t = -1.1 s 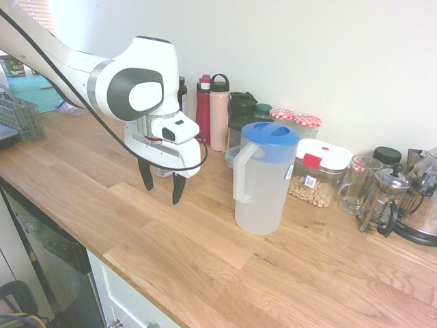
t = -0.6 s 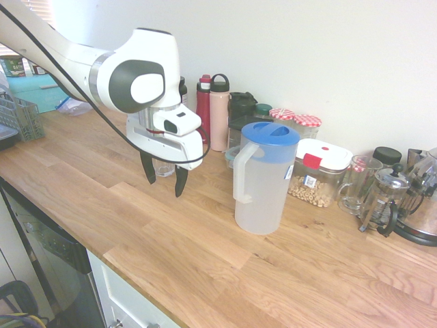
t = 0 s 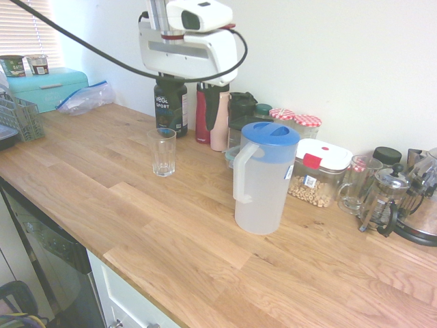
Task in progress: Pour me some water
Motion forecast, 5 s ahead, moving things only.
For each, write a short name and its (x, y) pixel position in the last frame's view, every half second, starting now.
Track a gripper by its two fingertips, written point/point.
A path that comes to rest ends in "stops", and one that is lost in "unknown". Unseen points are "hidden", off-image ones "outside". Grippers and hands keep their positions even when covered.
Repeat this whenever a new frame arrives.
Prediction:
translucent pitcher with blue lid: (264, 178) (264, 178) (264, 178) (263, 177) (262, 176) (260, 173) (254, 159) (231, 140) (185, 125) (169, 132) (175, 139)
gripper: (209, 126)/(181, 116) (254, 144)/(219, 132) (272, 175)/(237, 161) (264, 169)/(230, 157) (254, 165)/(234, 158) (248, 163)/(240, 160) (245, 158)/(242, 157) (221, 120)/(217, 119) (179, 105)/(175, 105) (167, 105)/(164, 106) (170, 101)/(167, 103)

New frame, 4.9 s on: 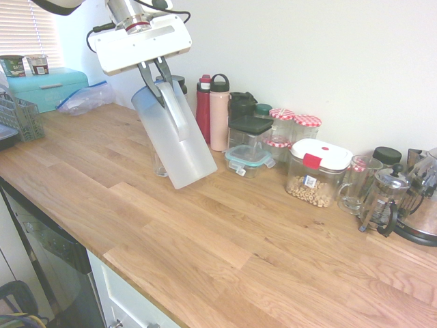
translucent pitcher with blue lid: (174, 134) (179, 151) (185, 147) (190, 141) (193, 133) (199, 120) (210, 133) (234, 135) (251, 144) (254, 159) (257, 172)
gripper: (171, 99)/(168, 100) (173, 115)/(169, 116) (177, 109)/(174, 111) (182, 103)/(179, 105) (179, 96)/(176, 97) (195, 81)/(191, 82) (201, 110)/(197, 110) (219, 119)/(216, 119) (226, 133)/(224, 131) (237, 151)/(234, 149) (240, 158)/(238, 157)

